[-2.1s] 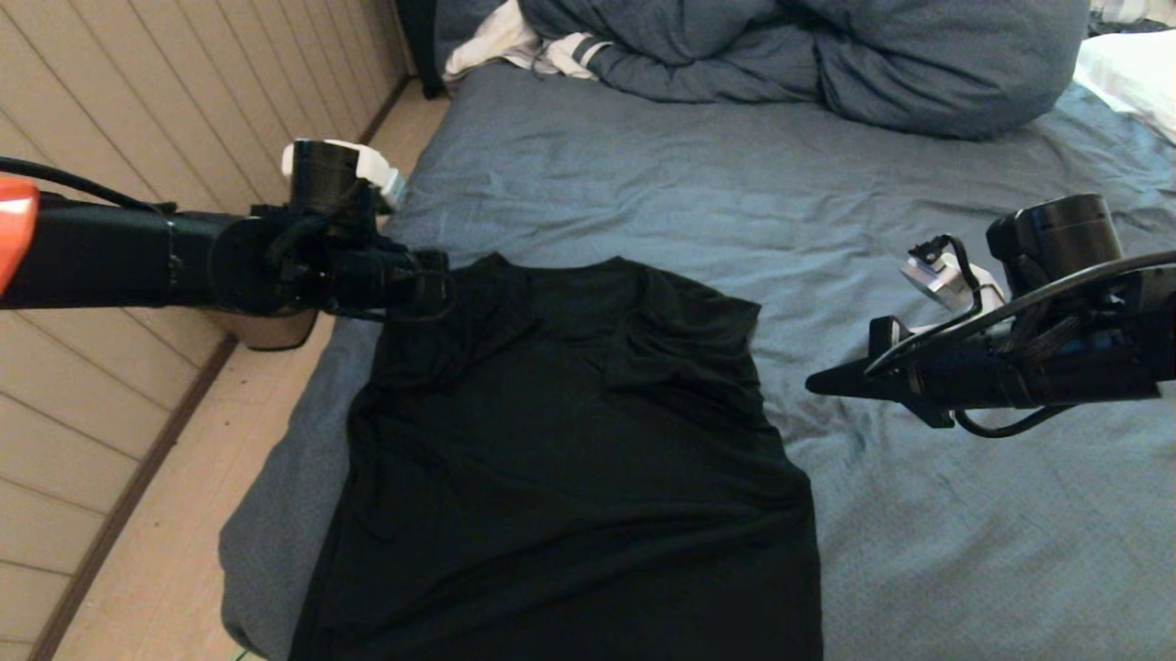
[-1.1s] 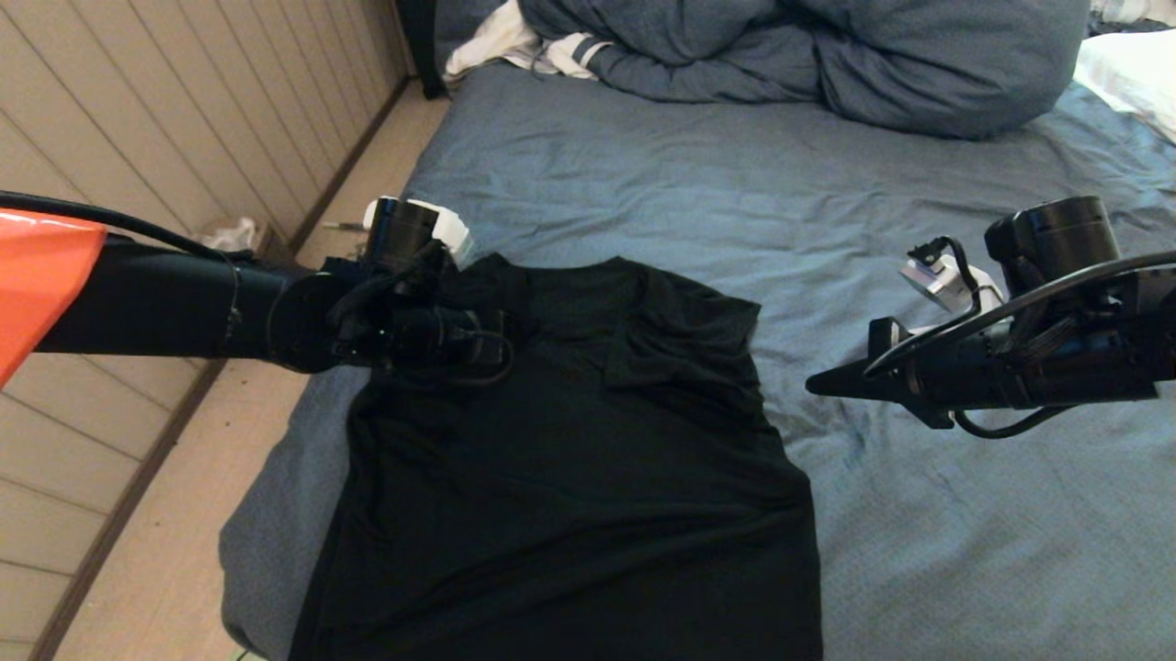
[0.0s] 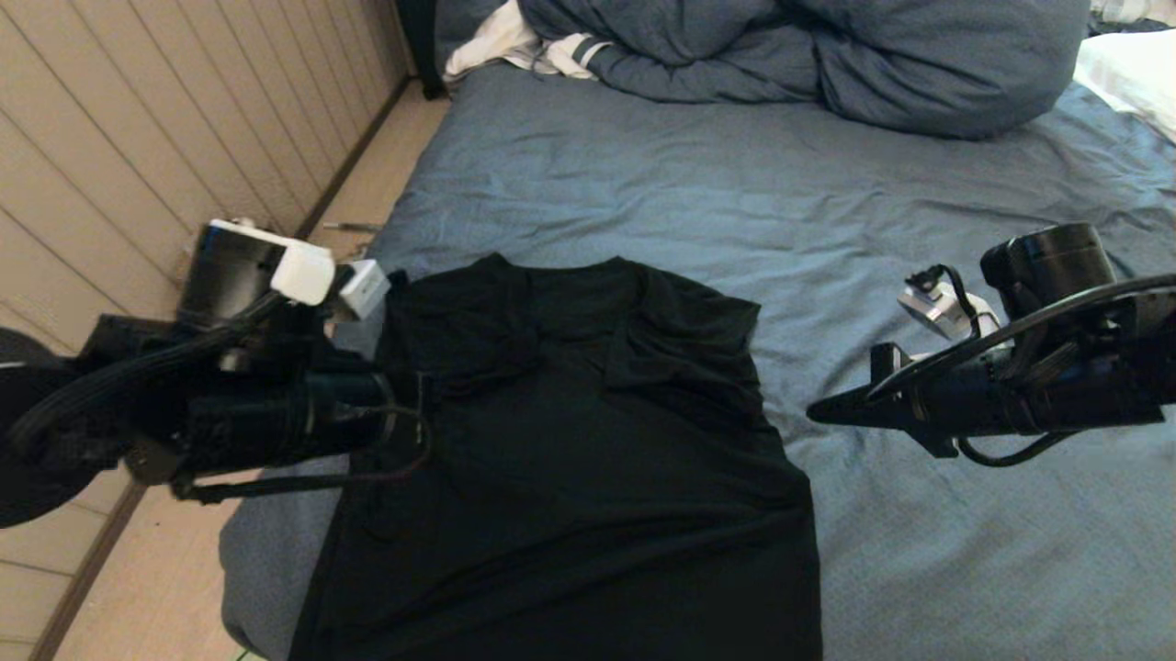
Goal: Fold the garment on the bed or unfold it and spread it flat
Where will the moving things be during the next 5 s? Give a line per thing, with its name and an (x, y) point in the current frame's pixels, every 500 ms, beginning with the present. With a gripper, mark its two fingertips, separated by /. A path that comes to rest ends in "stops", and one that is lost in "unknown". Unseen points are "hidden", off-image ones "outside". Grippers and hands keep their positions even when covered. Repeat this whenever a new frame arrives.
robot's left gripper: (431, 406)/(432, 406) (290, 565)/(292, 565) (292, 619)/(293, 618) (266, 639)/(315, 634) (276, 627)/(348, 613) (314, 612)/(367, 601) (346, 621)/(347, 621) (347, 613)/(349, 613) (348, 607)/(349, 607) stops
robot's right gripper: (811, 414)/(813, 415) (859, 544)/(862, 546) (888, 619)/(891, 620) (875, 609)/(912, 624) (857, 581)/(919, 607) (847, 572)/(919, 604) (841, 571)/(918, 604) (829, 595)/(910, 625) (781, 609)/(859, 623) (761, 618)/(838, 623) (775, 612)/(791, 612)

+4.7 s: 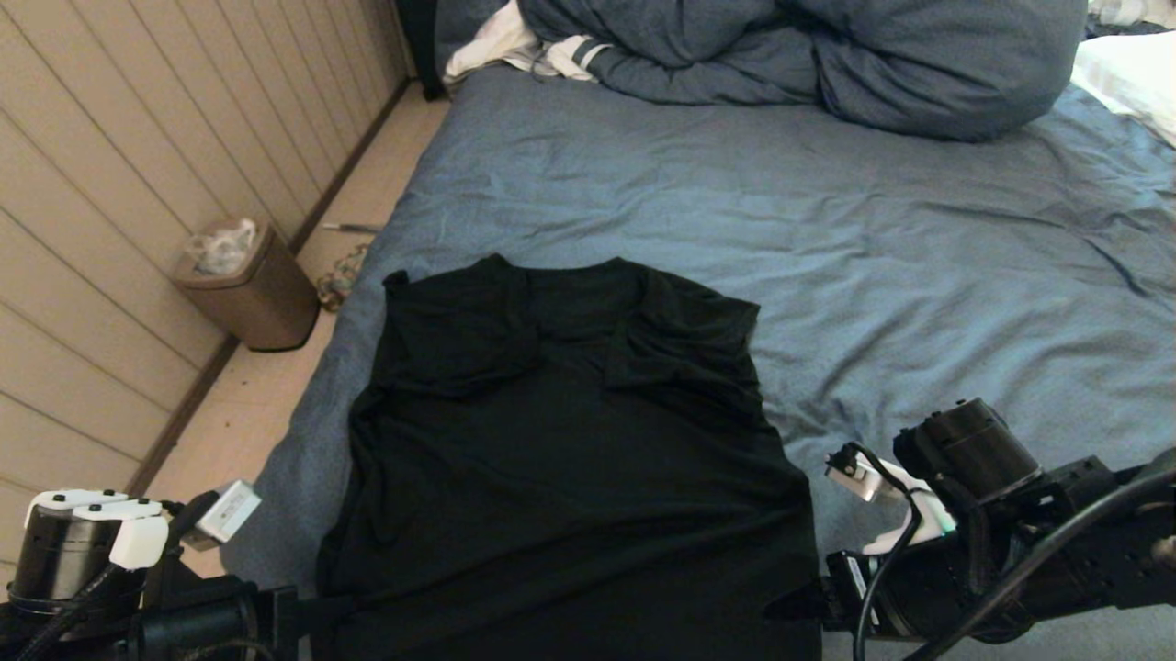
robot's left gripper: (348, 603)/(349, 603) (348, 603)/(350, 602) (343, 604)/(344, 604) outside outside outside (295, 538)/(296, 538) (340, 394)/(341, 393) (360, 365)/(362, 364) (354, 384)/(377, 374) (322, 370)/(373, 349)
robot's right gripper: (766, 616)/(823, 618) (782, 616)/(784, 616) (803, 628)/(806, 627) outside outside outside (830, 535)/(832, 535) (769, 396)/(771, 397) (731, 375)/(733, 376) (720, 378)/(739, 384) (723, 369)/(772, 385)

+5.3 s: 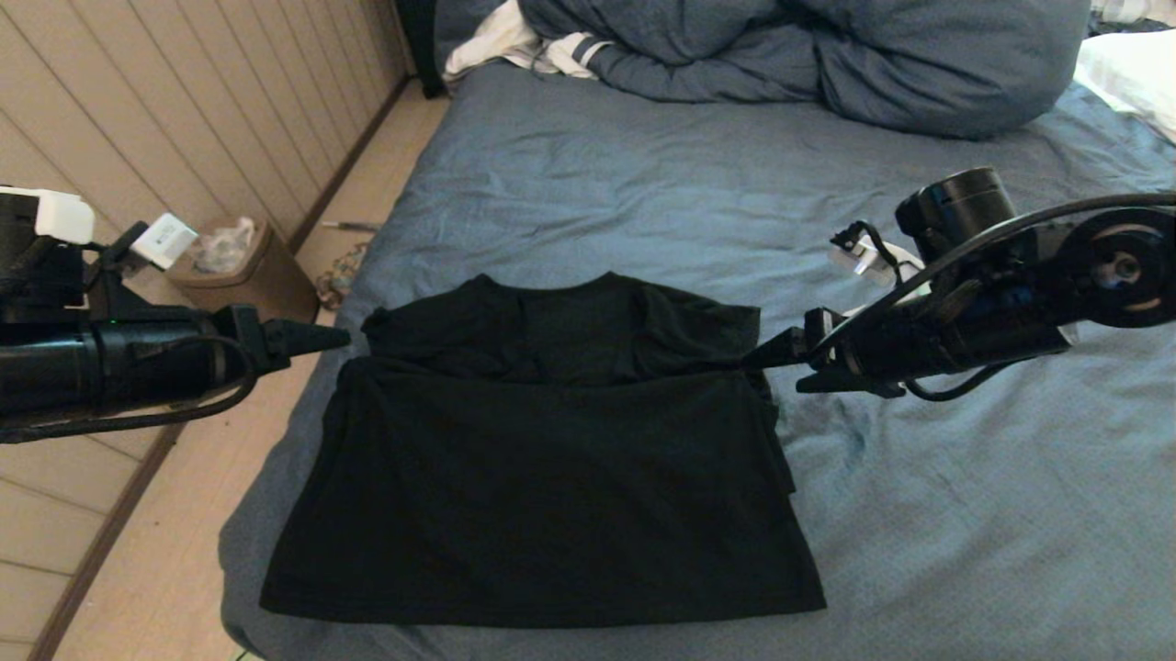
robot's left gripper: (282, 366)/(343, 339) (240, 459)/(281, 446) (273, 572)/(277, 571) (240, 597)/(290, 582) (234, 593)/(303, 575) (274, 566)/(329, 552) (302, 549)/(308, 548) (303, 538)/(305, 538) (292, 547)/(315, 543) (277, 546)/(331, 536) (286, 555)/(320, 550)
robot's right gripper: (742, 366)/(800, 385) (821, 450)/(856, 460) (846, 545)/(855, 547) (813, 539)/(865, 546) (789, 525)/(857, 535) (782, 520)/(856, 531) (773, 524)/(850, 535) (756, 529)/(833, 537) stops

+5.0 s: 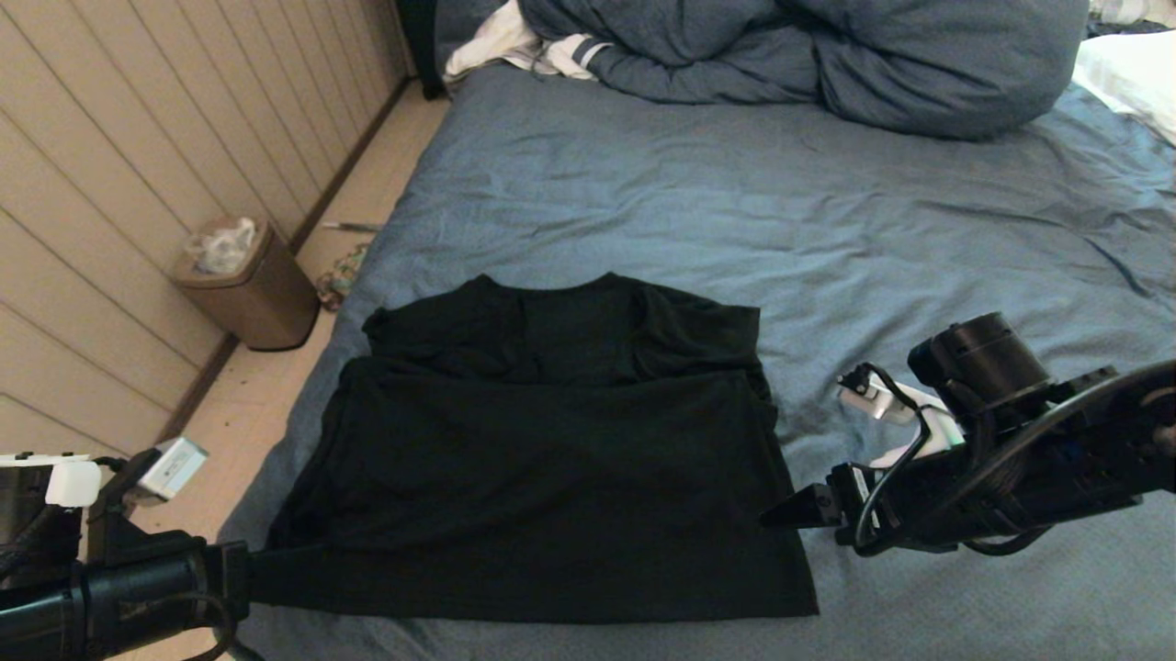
black T-shirt: (551, 465) (551, 465) (551, 465) (551, 465) (551, 466) (551, 472) (564, 499) (565, 500) (564, 497) (566, 465) (564, 418)
robot's left gripper: (286, 555)/(320, 550) (306, 558)/(307, 558) (305, 555)/(306, 555) (305, 555)/(306, 555) (303, 556)/(303, 556) (275, 577)/(277, 577) outside outside outside (261, 528)/(262, 528) (343, 345)/(344, 345)
robot's right gripper: (761, 525)/(839, 534) (761, 528)/(839, 537) (746, 540)/(824, 548) (721, 563)/(781, 563) (774, 594)/(776, 594) (799, 605)/(801, 605) outside outside outside (871, 491)/(874, 491) (788, 352)/(791, 353)

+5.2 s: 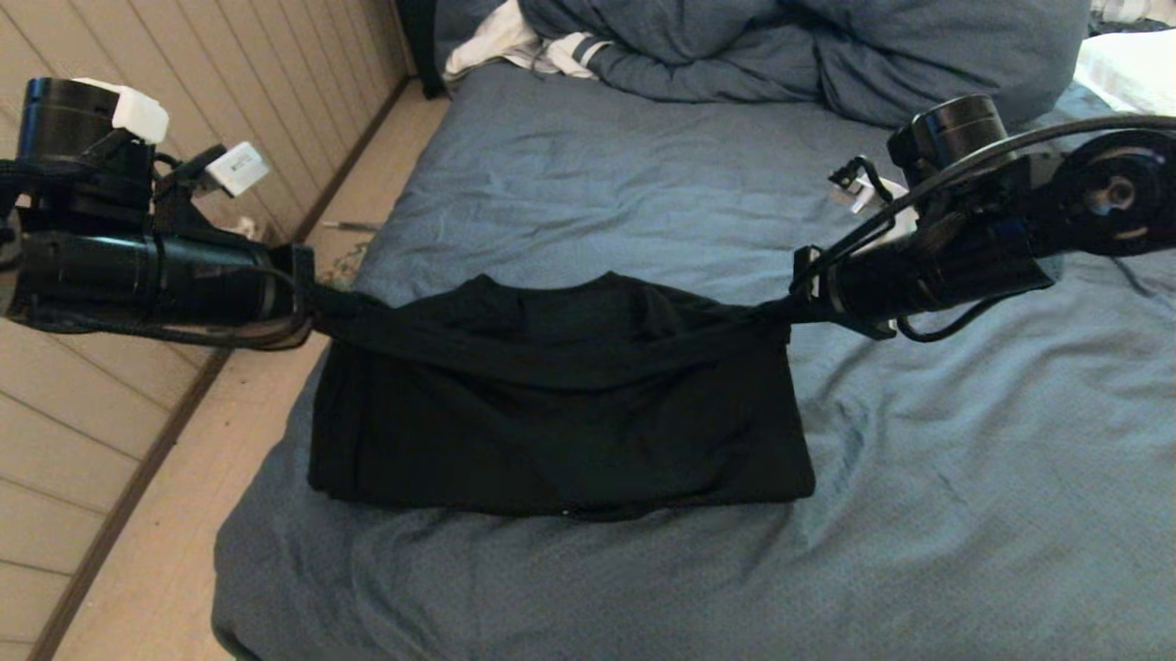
robot's left gripper: (347, 305)/(348, 305) (319, 258)/(319, 258) (338, 244)/(339, 244) (360, 240)/(361, 240) (355, 255)/(375, 245) (288, 230)/(335, 206) (230, 276)/(263, 259) (274, 357)/(288, 351) (312, 377)/(355, 361) (302, 380)/(357, 362) (304, 398)/(363, 378)
robot's right gripper: (765, 317)/(767, 318) (749, 290)/(751, 291) (736, 266)/(738, 267) (720, 246)/(722, 247) (706, 259)/(732, 263) (714, 235)/(765, 246) (791, 282)/(794, 283) (795, 354)/(817, 357) (736, 377)/(795, 381) (712, 401)/(783, 404) (719, 404)/(740, 405)

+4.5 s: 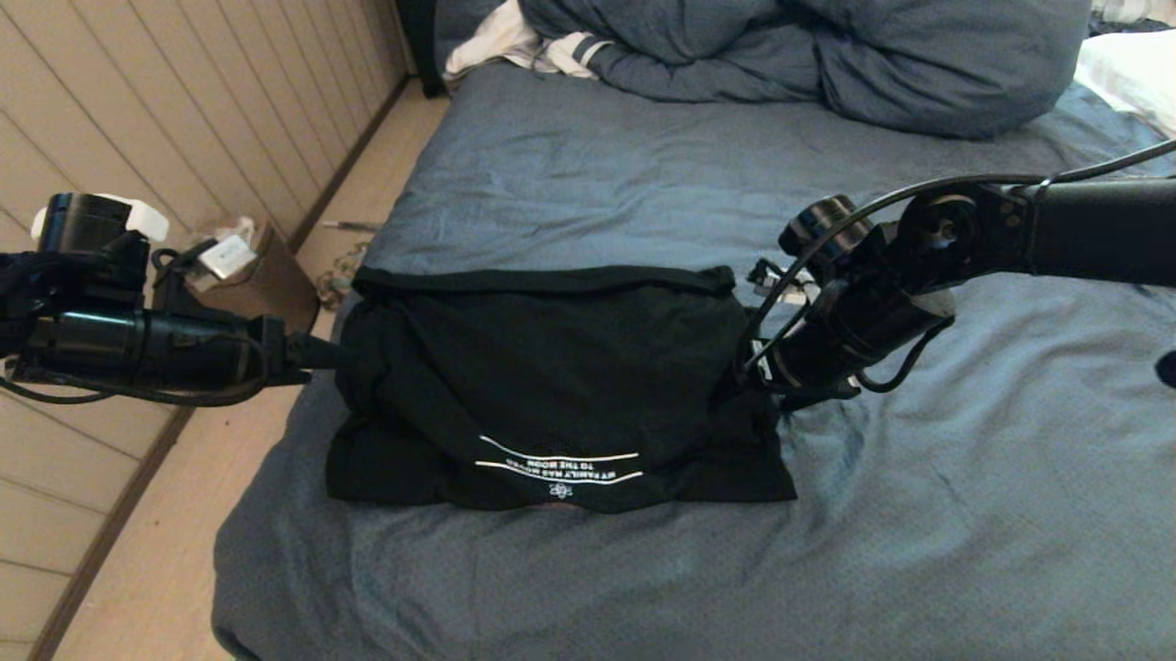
black T-shirt: (555, 387) (555, 387) (555, 387) (557, 387) (559, 388) (563, 398) (569, 427) (582, 472) (588, 512) (588, 534) (594, 538)
robot's left gripper: (302, 381)/(357, 363) (304, 398)/(363, 379) (308, 419)/(368, 400) (357, 436)/(400, 424) (389, 441)/(391, 441) (391, 455)/(393, 455) (366, 496)/(368, 496) (332, 535)/(333, 536) (320, 585)/(322, 585) (297, 625)/(320, 644) (282, 525)/(325, 545)
robot's right gripper: (712, 403)/(781, 406) (723, 404)/(735, 404) (731, 397)/(735, 397) (734, 392)/(738, 392) (735, 397)/(739, 397) (749, 405)/(753, 405) (779, 430)/(783, 430) (826, 471)/(831, 470) (847, 513)/(851, 513) (829, 534)/(868, 524) (808, 469)/(861, 460)

